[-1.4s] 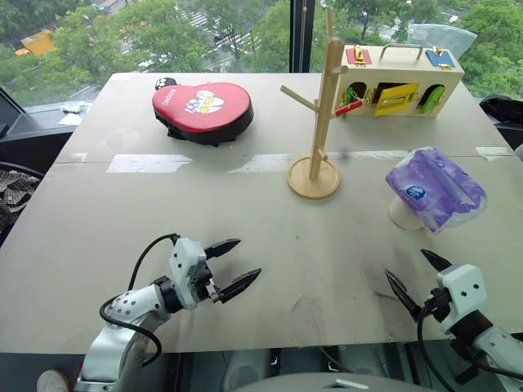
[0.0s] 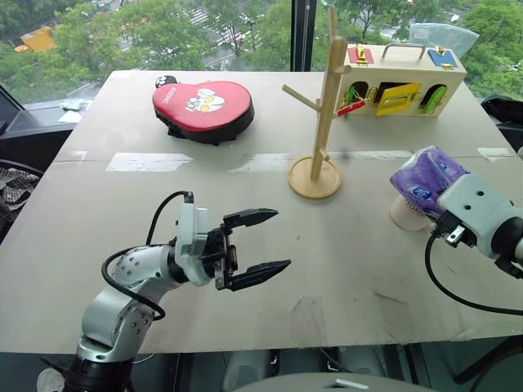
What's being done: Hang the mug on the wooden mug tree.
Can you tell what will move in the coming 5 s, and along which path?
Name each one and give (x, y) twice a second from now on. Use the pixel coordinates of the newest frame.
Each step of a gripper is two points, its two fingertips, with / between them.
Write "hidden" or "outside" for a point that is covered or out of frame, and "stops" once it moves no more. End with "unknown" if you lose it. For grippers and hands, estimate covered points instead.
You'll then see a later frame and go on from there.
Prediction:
purple tissue pack: (434, 185) (451, 198) (469, 217) (479, 229) stops
pale pink HOME mug: (422, 203) (422, 203) (422, 203) (422, 203) (423, 204) (426, 205) (422, 201) (420, 202) (413, 201) (406, 200) (397, 198)
left gripper: (278, 212)/(291, 261) (282, 213)/(295, 262) (284, 212)/(296, 261) (281, 208)/(292, 255) (281, 207)/(291, 254) (276, 207)/(288, 252) (276, 204)/(291, 249) (282, 204)/(298, 250) (278, 205)/(294, 251) (271, 209)/(288, 253) (267, 210)/(286, 253)
right gripper: (434, 185)/(415, 207) (448, 198)/(437, 211) (469, 210)/(458, 221) (484, 214)/(462, 222) (453, 212)/(430, 225) (460, 203)/(439, 215) (455, 196)/(436, 208) (461, 200)/(437, 210) (452, 196)/(429, 207) (440, 192)/(423, 206) (423, 189)/(417, 200)

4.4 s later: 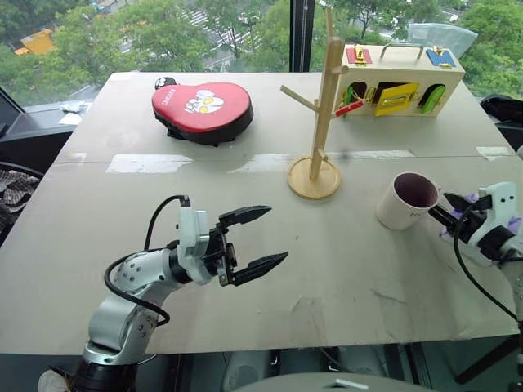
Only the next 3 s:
pale pink HOME mug: (408, 201) (399, 199) (391, 169) (382, 132) (367, 123) (354, 131) (342, 139)
left gripper: (272, 208)/(288, 253) (268, 210)/(286, 253) (255, 202)/(275, 243) (240, 192)/(262, 231) (230, 195)/(254, 231) (221, 208)/(245, 240) (211, 222)/(235, 250)
right gripper: (444, 193)/(424, 207) (427, 190)/(418, 201) (413, 152)/(408, 162) (399, 105)/(397, 114) (389, 105)/(386, 115) (407, 150)/(396, 163) (425, 194)/(406, 211)

